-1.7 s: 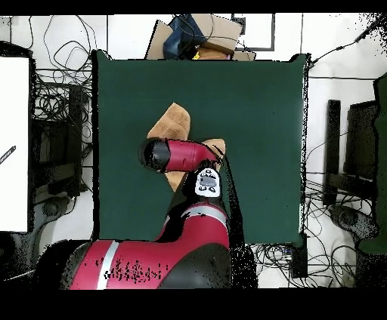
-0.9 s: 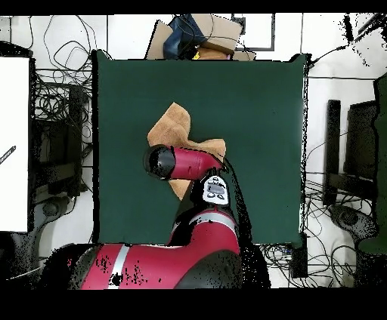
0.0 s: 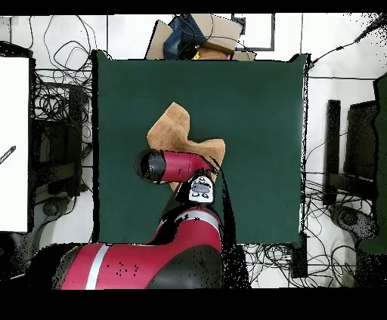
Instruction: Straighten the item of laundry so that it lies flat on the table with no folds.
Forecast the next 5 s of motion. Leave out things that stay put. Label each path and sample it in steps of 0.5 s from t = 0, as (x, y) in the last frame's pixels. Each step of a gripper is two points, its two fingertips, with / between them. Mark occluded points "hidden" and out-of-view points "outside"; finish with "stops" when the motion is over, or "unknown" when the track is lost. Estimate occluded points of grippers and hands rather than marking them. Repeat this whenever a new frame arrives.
tan towel: (185, 158) (185, 158) (185, 158) (181, 159) (175, 160) (174, 161) (174, 162) (170, 164) (166, 166) (173, 167) (178, 167)
gripper: (171, 162)/(171, 162) (171, 161)/(171, 161) (171, 162)/(171, 162) (167, 162)/(167, 162) (159, 166)/(159, 166) (160, 167)/(160, 167) (161, 170)/(161, 170) (153, 173)/(153, 173) (145, 175)/(145, 175) (157, 173)/(157, 173) (170, 174)/(170, 174)

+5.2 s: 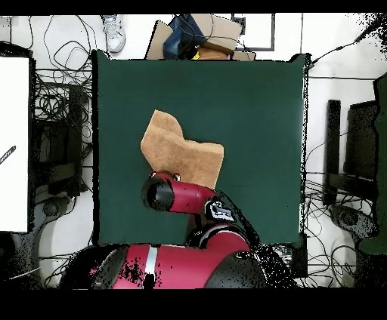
tan towel: (179, 168) (172, 169) (166, 171) (165, 172) (164, 174) (163, 177) (162, 180) stops
gripper: (169, 174)/(169, 174) (157, 176)/(157, 176) (149, 180)/(149, 180) (149, 182)/(149, 182) (149, 187)/(149, 187) (148, 194)/(148, 194) (147, 198)/(147, 198) (148, 199)/(148, 199) (147, 202)/(147, 202) (150, 199)/(150, 199) (160, 191)/(160, 191)

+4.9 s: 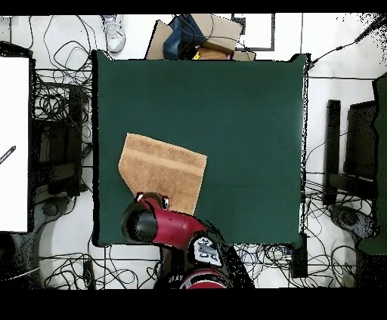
gripper: (159, 193)/(159, 193) (163, 179)/(163, 179) (168, 168)/(168, 168) (176, 166)/(176, 166) (180, 172)/(180, 172) stops

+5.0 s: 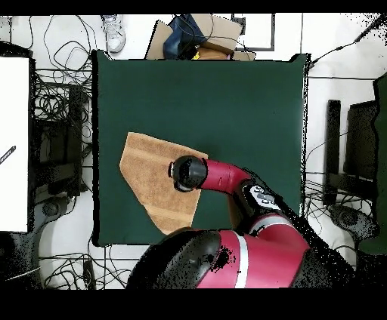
gripper: (183, 171)/(183, 171) (191, 169)/(191, 169) (205, 166)/(205, 166) (208, 163)/(208, 163) (207, 160)/(207, 160) (199, 155)/(199, 155) (194, 154)/(194, 154) (194, 159)/(194, 159) (194, 167)/(194, 167) (188, 171)/(188, 171) (177, 178)/(177, 178)

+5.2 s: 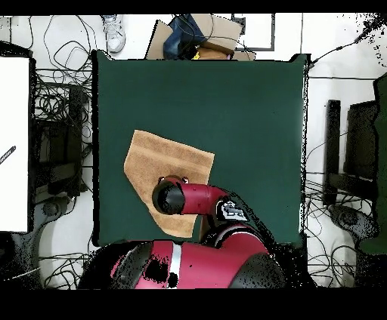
tan towel: (168, 179) (169, 179) (169, 179) (169, 179) (169, 179) (169, 179) (170, 179) (176, 178) (182, 177) (185, 177) (186, 176)
gripper: (177, 179)/(177, 179) (179, 178)/(179, 178) (187, 175)/(187, 175) (193, 168)/(193, 168) (192, 161)/(192, 161) (186, 163)/(186, 163) (188, 163)/(188, 163) (194, 163)/(194, 163) (204, 163)/(204, 163) stops

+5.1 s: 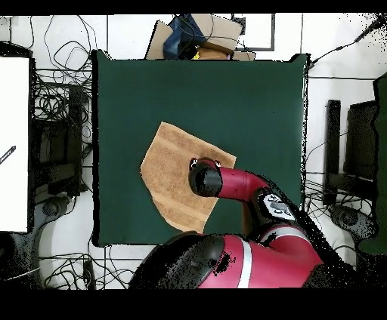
tan towel: (186, 176) (190, 175) (197, 173) (202, 171) (203, 170) (203, 170) (205, 170) (207, 168) stops
gripper: (207, 162)/(207, 162) (212, 161)/(212, 161) (223, 157)/(223, 157) (226, 156)/(226, 156) (227, 156)/(227, 156) (227, 156)/(227, 156) (229, 155)/(229, 155) (231, 153)/(231, 153) (231, 153)/(231, 153) (231, 154)/(231, 154) (234, 152)/(234, 152)

